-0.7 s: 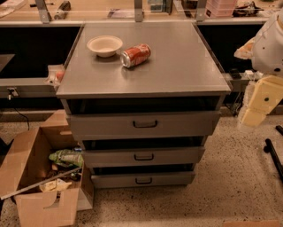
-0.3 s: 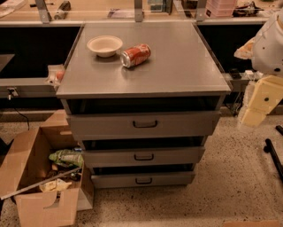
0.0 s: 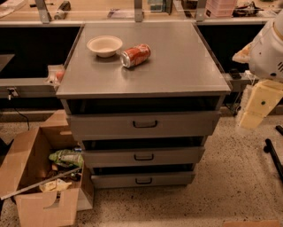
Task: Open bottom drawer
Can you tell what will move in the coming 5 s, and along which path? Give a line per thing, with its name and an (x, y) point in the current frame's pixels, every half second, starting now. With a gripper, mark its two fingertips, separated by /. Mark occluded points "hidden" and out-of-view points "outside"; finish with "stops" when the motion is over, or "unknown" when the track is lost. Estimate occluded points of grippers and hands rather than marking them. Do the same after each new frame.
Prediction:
robot gripper with yellow fingers: (233, 58)/(242, 130) (215, 93)/(225, 160) (200, 128)/(210, 189) (188, 153)/(198, 208) (183, 159)/(192, 210) (177, 169)/(185, 215) (170, 179)/(177, 219) (165, 185)/(172, 223) (164, 180)/(171, 217) (164, 172)/(170, 208) (166, 170)/(169, 204)

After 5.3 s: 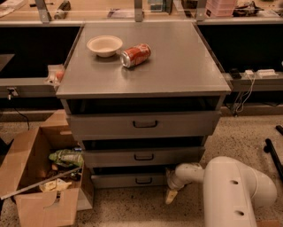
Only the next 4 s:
gray drawer with black handle: (143, 178) (143, 179) (143, 181) (143, 183) (144, 185) (144, 186) (144, 189) (145, 193) (145, 198)
robot gripper with yellow fingers: (166, 169)/(168, 203) (166, 171)/(166, 194) (166, 171)/(166, 195) (165, 172)/(167, 201) (165, 172)/(168, 206) (163, 181)/(168, 214) (163, 190)/(165, 215) (163, 198)/(164, 211) (163, 206)/(165, 219)

